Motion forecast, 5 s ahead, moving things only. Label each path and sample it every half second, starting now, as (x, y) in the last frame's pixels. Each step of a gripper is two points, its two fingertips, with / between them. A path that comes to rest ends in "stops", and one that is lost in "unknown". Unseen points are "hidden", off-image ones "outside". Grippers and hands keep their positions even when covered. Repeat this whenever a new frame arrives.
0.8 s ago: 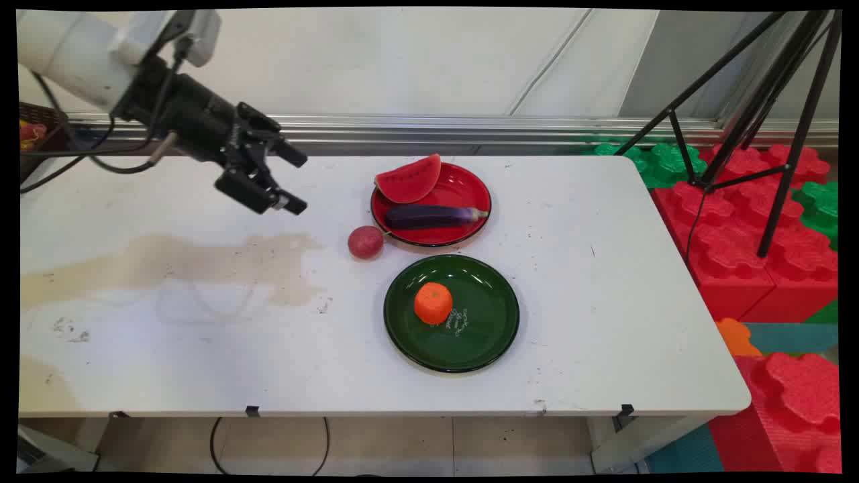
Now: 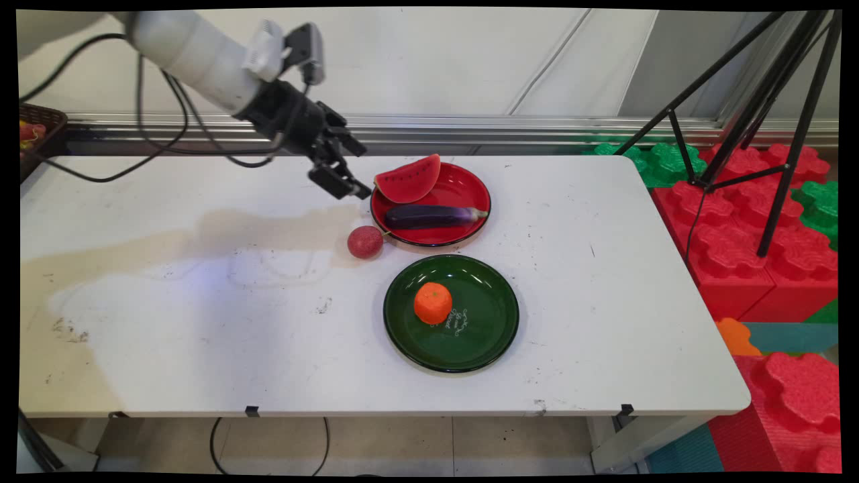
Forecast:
purple eggplant: (432, 216) (432, 216) (432, 216) (432, 216) (432, 216) (432, 216) (432, 216) (432, 216) (432, 212) (428, 200) (416, 183)
robot gripper: (368, 195)/(364, 152) (389, 202)/(386, 162) (409, 210)/(406, 171) (415, 217)/(413, 180) (421, 223)/(420, 188) (426, 228)/(426, 194) (428, 228)/(429, 201) (428, 225)/(428, 207) (426, 220)/(427, 202) (422, 208)/(423, 190) (409, 191)/(410, 174)

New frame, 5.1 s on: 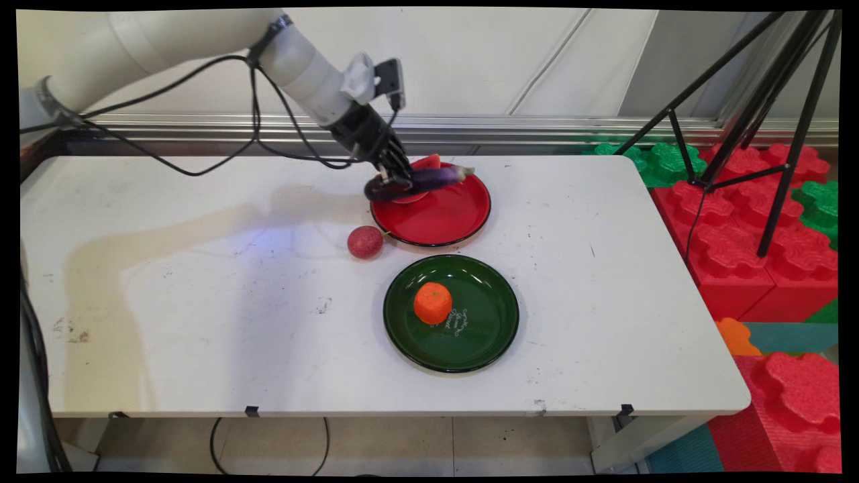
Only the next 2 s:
purple eggplant: (415, 181) (384, 177) (345, 179) (309, 193) (286, 207)
robot gripper: (407, 189)/(408, 172) (376, 185)/(378, 167) (339, 187)/(341, 170) (303, 201)/(305, 183) (281, 215)/(283, 196)

